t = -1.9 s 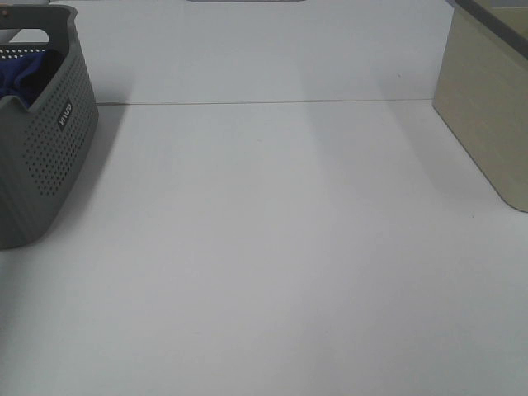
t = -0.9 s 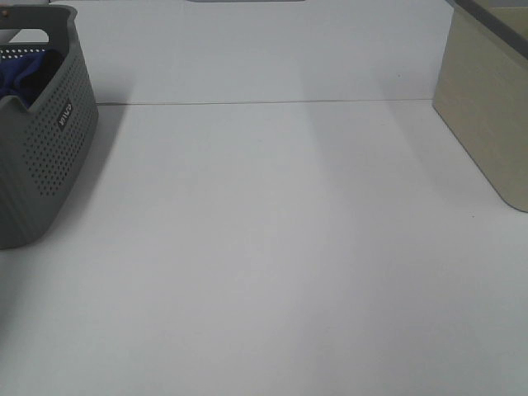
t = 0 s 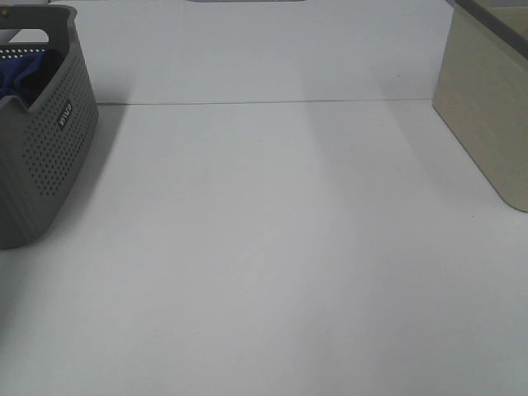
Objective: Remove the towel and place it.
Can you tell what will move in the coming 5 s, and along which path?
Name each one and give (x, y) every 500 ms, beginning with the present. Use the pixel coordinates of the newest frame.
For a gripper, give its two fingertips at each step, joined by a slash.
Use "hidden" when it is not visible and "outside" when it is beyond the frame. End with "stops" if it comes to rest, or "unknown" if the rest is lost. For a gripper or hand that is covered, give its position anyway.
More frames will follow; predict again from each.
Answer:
blue towel: (28, 77) (28, 77) (27, 76) (24, 68) (22, 58) (51, 49) (156, 59) (184, 76) (207, 77) (210, 91) (209, 94)
right gripper: outside outside outside outside outside outside (366, 123)/(394, 87) (320, 121)/(331, 92) (301, 120)/(313, 91) (271, 137)/(282, 114) (276, 153)/(278, 148)

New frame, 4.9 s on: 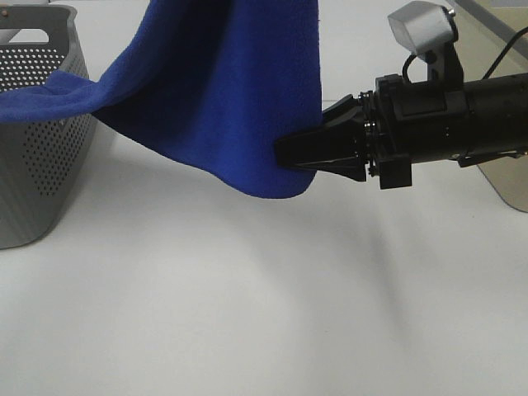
blue towel: (208, 95) (210, 94) (212, 93) (218, 51) (201, 56) (255, 67) (301, 79) (275, 77) (269, 62) (265, 59) (262, 59)
right gripper: (275, 153)/(277, 147) (278, 155)/(281, 150) (293, 146)/(295, 141) (385, 43)/(385, 38) outside outside outside outside outside outside outside

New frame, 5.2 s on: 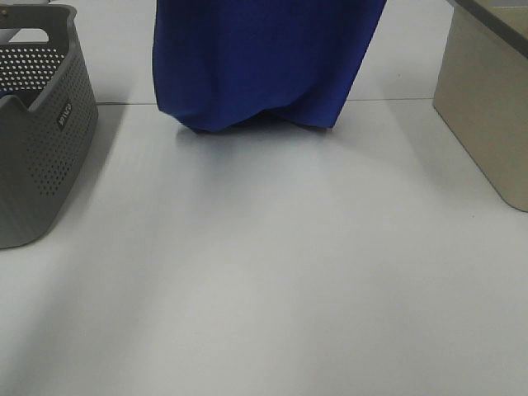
blue towel: (262, 59) (264, 75) (260, 81) (262, 154) (266, 239) (268, 274) (271, 282) (274, 281) (278, 281) stops
left gripper: outside outside outside (43, 120)/(48, 115) (36, 267)/(41, 261) outside outside outside outside outside outside
right gripper: outside outside (442, 4)/(439, 2) (464, 137)/(459, 130) (474, 289)/(469, 280) outside outside outside outside outside outside

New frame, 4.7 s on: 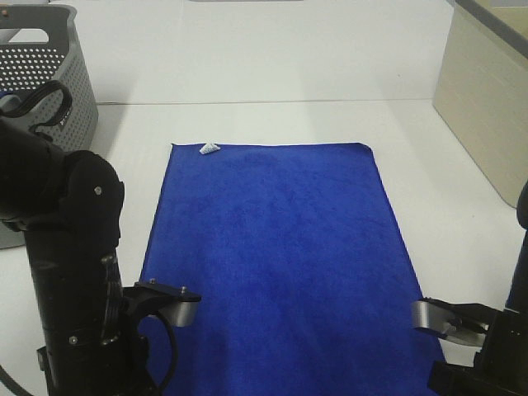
left gripper: outside outside (134, 250)/(185, 293) (142, 159)/(197, 183) (135, 138)/(186, 150) (129, 151)/(178, 158) (131, 167)/(177, 169) (135, 162)/(180, 160) (142, 161)/(186, 158) (165, 159)/(207, 156) (187, 157)/(224, 155)
right gripper: outside outside (467, 272)/(417, 275) (474, 146)/(409, 157) (463, 123)/(401, 127) (439, 137)/(383, 138) (418, 155)/(368, 154) (413, 156)/(365, 157) (408, 157)/(360, 156) (384, 156)/(335, 155) (361, 156)/(315, 154)

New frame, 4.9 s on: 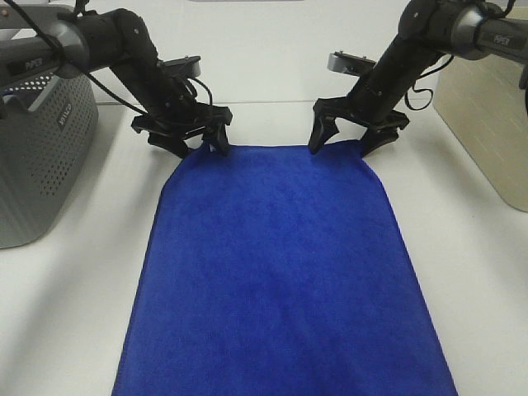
blue towel: (279, 281) (279, 282) (279, 282) (287, 265) (283, 252) (278, 247) (277, 249) (277, 251) (278, 257) stops
left gripper: (186, 157)/(224, 154) (197, 158)/(219, 156) (208, 160)/(213, 158) (202, 125)/(208, 123) (203, 100)/(209, 98) (205, 92)/(211, 90) (207, 100)/(213, 99) (207, 107)/(214, 105) (204, 112)/(219, 106) (200, 100)/(218, 97) outside
right gripper: (362, 155)/(314, 153) (353, 159)/(327, 158) (345, 163)/(341, 163) (346, 115)/(341, 114) (345, 92)/(340, 91) (342, 86)/(337, 85) (340, 94)/(335, 92) (339, 95)/(333, 94) (347, 93)/(332, 97) (365, 80)/(331, 88) outside

